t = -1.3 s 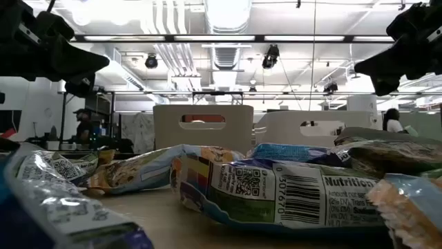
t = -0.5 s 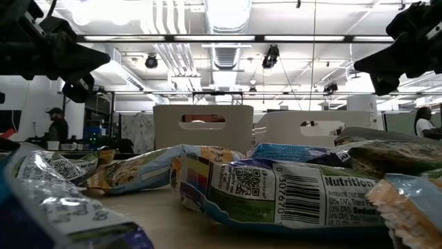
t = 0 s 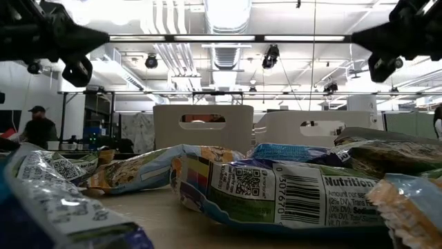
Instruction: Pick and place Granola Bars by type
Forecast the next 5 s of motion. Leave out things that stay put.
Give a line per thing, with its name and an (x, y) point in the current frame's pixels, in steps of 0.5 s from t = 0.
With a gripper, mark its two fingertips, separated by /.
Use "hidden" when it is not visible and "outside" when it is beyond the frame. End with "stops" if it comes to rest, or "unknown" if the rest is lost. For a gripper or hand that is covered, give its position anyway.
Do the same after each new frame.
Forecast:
robot's left gripper: (114, 45)/(114, 45) outside outside outside outside outside outside stops
robot's right gripper: (351, 36)/(351, 37) outside outside outside outside outside outside outside outside outside outside

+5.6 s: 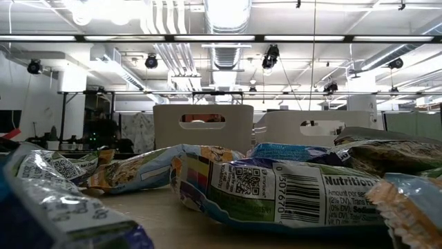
granola bar in red and green wrapper: (392, 147) (392, 147) (392, 147) (392, 147) (392, 147) (392, 147) (392, 147) (392, 147) (392, 147) (392, 146) (390, 130)
robot's right gripper: outside outside outside outside/(395, 41) (438, 70)/(384, 88) outside/(404, 132) outside/(414, 164) outside/(410, 183) outside/(403, 182) (434, 189)/(409, 183) (425, 177)/(418, 176)

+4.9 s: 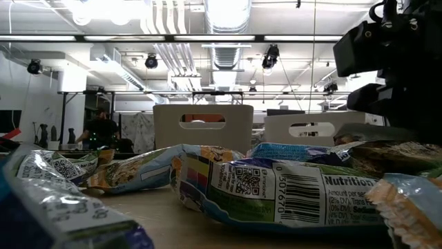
granola bar in red and green wrapper: (391, 143) (388, 77) hidden hidden (269, 19) (265, 35) (258, 63) (236, 77) (235, 74) (214, 66) (210, 83)
robot's right gripper: (425, 184)/(416, 182) (415, 104)/(410, 105) outside outside (265, 18)/(266, 19) (268, 38)/(268, 39) (255, 70)/(256, 70) (236, 83)/(236, 83) (234, 79)/(235, 79) (214, 75)/(214, 75) (207, 100)/(207, 101)

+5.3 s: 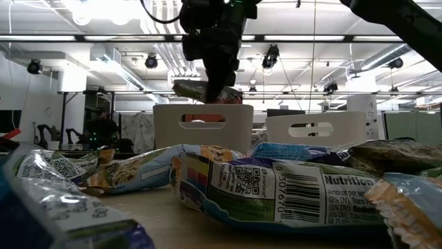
robot's right gripper: (211, 102)/(211, 102) (212, 102)/(212, 103) (213, 102)/(214, 105) (214, 103)/(214, 104) (225, 102)/(225, 102) (223, 94)/(223, 94) (218, 88)/(218, 88) (222, 95)/(221, 99) (224, 120)/(221, 122) (231, 139)/(229, 140) (231, 142)/(230, 143)

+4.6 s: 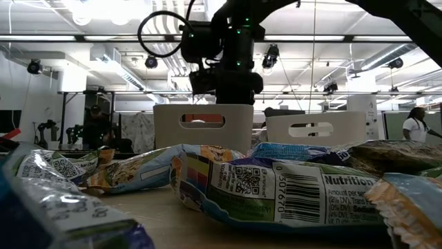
granola bar in red and green wrapper: hidden hidden (209, 108) (207, 84) hidden hidden hidden hidden hidden hidden hidden
robot's right gripper: (231, 142)/(229, 142) (230, 142)/(230, 142) (232, 105)/(230, 105) (213, 91)/(210, 90) (216, 98)/(204, 94) (224, 69)/(224, 69) (280, 41)/(280, 41) (344, 77)/(344, 77) (369, 109)/(369, 109) (366, 127)/(366, 127) (346, 133)/(346, 133)

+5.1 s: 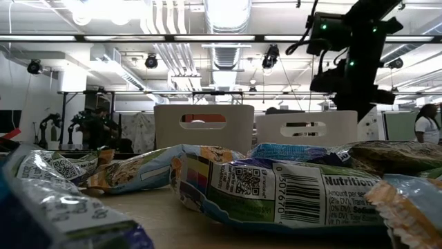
robot's right gripper: (342, 136)/(342, 136) (324, 147)/(324, 147) (328, 107)/(328, 107) (325, 4)/(325, 4) outside (401, 4)/(401, 4) outside outside outside outside outside

